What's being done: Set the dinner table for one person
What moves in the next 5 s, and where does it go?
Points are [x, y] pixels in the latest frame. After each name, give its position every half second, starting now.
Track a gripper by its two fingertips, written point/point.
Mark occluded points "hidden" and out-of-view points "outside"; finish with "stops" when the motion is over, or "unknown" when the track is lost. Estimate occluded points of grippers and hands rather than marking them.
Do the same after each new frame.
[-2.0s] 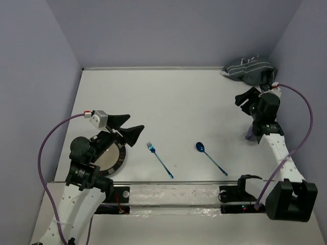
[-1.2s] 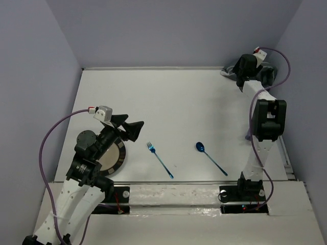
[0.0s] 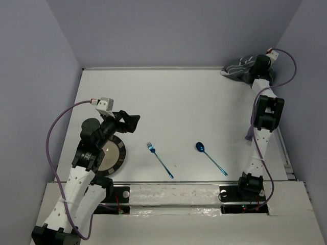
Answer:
grey striped cloth placemat: [248, 70] [226, 65] [193, 108] [191, 115] [191, 115] [191, 115] [191, 115] [191, 115] [190, 113] [187, 108] [183, 105]
robot's left gripper: [125, 112]/[139, 116] [123, 111]/[137, 115] [121, 111]/[135, 112] [146, 116]/[157, 115] [185, 133]/[188, 135] [192, 139]/[195, 142] [190, 140]/[196, 145] [192, 138]/[198, 144] [186, 134]/[186, 134] [164, 102]/[164, 102] [160, 97]/[160, 97]
robot's right gripper: [257, 69]/[257, 69] [228, 43]/[228, 43] [207, 65]/[213, 63] [194, 84]/[197, 84] [210, 110]/[210, 110] [213, 112]/[214, 112] [213, 111]/[214, 111] [212, 112]/[213, 113] [212, 112]/[213, 113] [202, 120]/[210, 122] [192, 122]/[200, 123]

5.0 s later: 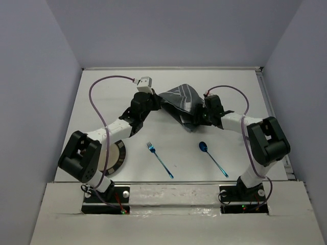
grey striped cloth placemat: [182, 105] [172, 99] [170, 101] [169, 104] [169, 104] [169, 104] [169, 100] [169, 102] stops
robot's left gripper: [160, 96]/[160, 96] [149, 97]/[149, 97] [138, 104]/[138, 104] [139, 105]/[139, 105] [139, 105]/[139, 105] [139, 105]/[139, 105] [138, 105]/[138, 105] [136, 105]/[136, 105] stops
robot's right gripper: [193, 121]/[199, 122] [190, 82]/[190, 82] [190, 98]/[194, 97] [192, 113]/[200, 113] [193, 114]/[198, 114] [195, 114]/[195, 114] [184, 74]/[193, 75] [198, 107]/[202, 108] [194, 111]/[202, 113] [195, 113]/[197, 113] [198, 109]/[198, 109]

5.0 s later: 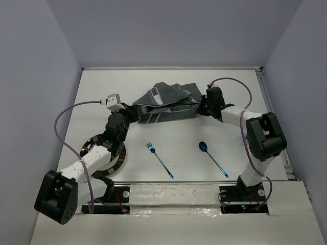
grey striped cloth placemat: [169, 104] [179, 97] [183, 91] [178, 92] [174, 92] [170, 93] [171, 93] [172, 93] [172, 94] [171, 97] [173, 103]
robot's left gripper: [135, 104]/[135, 104] [116, 75]/[116, 75] [107, 68]/[107, 68] [114, 49]/[114, 49] [120, 90]/[125, 85] [117, 117]/[122, 111] [120, 115]/[126, 111] [122, 121]/[128, 116] [124, 117]/[127, 115] [125, 116]/[125, 116] [126, 122]/[126, 122]
robot's right gripper: [198, 111]/[198, 111] [225, 67]/[225, 67] [239, 46]/[239, 46] [227, 29]/[227, 29] [218, 70]/[218, 70] [213, 117]/[213, 117] [218, 114]/[218, 114] [214, 114]/[214, 114] [213, 114]/[213, 114] [214, 115]/[214, 115] [223, 122]/[223, 122]

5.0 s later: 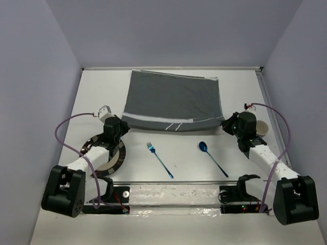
grey striped cloth placemat: [173, 103] [175, 106] [176, 109] stops
dark-rimmed beige plate: [103, 155] [103, 155] [103, 155] [103, 155] [103, 155] [103, 155] [103, 155] [103, 155] [104, 153] [132, 125] [169, 103]
robot's left gripper: [126, 122]/[126, 122] [129, 130]/[129, 130] [130, 134]/[130, 134] [130, 136]/[130, 136] [128, 135]/[132, 133] [127, 111]/[134, 109] [99, 104]/[115, 106] [100, 116]/[117, 116] [88, 117]/[106, 113] [79, 120]/[97, 115] [83, 118]/[101, 114]
robot's right gripper: [223, 122]/[223, 122] [229, 127]/[229, 127] [229, 131]/[229, 131] [227, 131]/[227, 132] [227, 125]/[231, 128] [190, 132]/[192, 132] [130, 147]/[135, 146] [118, 154]/[122, 154] [119, 154]/[119, 154] [150, 120]/[150, 120] [182, 107]/[182, 107]

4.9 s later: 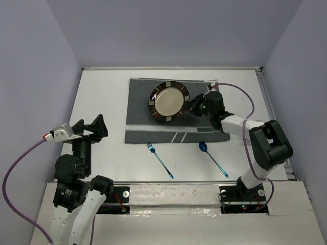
dark-rimmed beige plate: [169, 101] [167, 110] stops
purple mug: [257, 131] hidden hidden hidden [257, 131] [249, 118] [228, 92] [212, 82] [209, 84] stops
robot's left gripper: [82, 119]/[100, 114] [84, 118]/[102, 113] [85, 118]/[103, 113] [96, 117]/[113, 118] [101, 119]/[117, 124] [100, 120]/[117, 125] [101, 119]/[118, 122] [101, 118]/[119, 120] stops
robot's right gripper: [182, 106]/[182, 106] [180, 113]/[180, 113] [182, 114]/[186, 116] [228, 98]/[233, 101] [253, 118]/[258, 121] [255, 123]/[255, 123] [221, 76]/[221, 76] [206, 78]/[206, 78] [205, 80]/[205, 80] [203, 80]/[208, 78] [170, 109]/[175, 106]

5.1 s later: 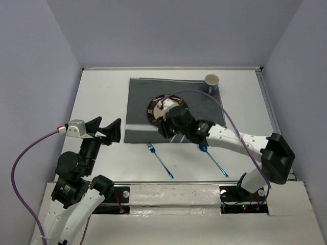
blue metal fork: [159, 159] [159, 159] [150, 155] [138, 116] [140, 112] stops
robot's right gripper: [160, 128]/[164, 125] [157, 160]/[160, 157] [149, 151]/[149, 151] [137, 107]/[137, 107] [142, 110]/[142, 110] [143, 111]/[143, 111] [137, 106]/[145, 106] [196, 144]/[200, 144] [212, 153]/[220, 155] [208, 157]/[214, 157] [208, 156]/[208, 156]

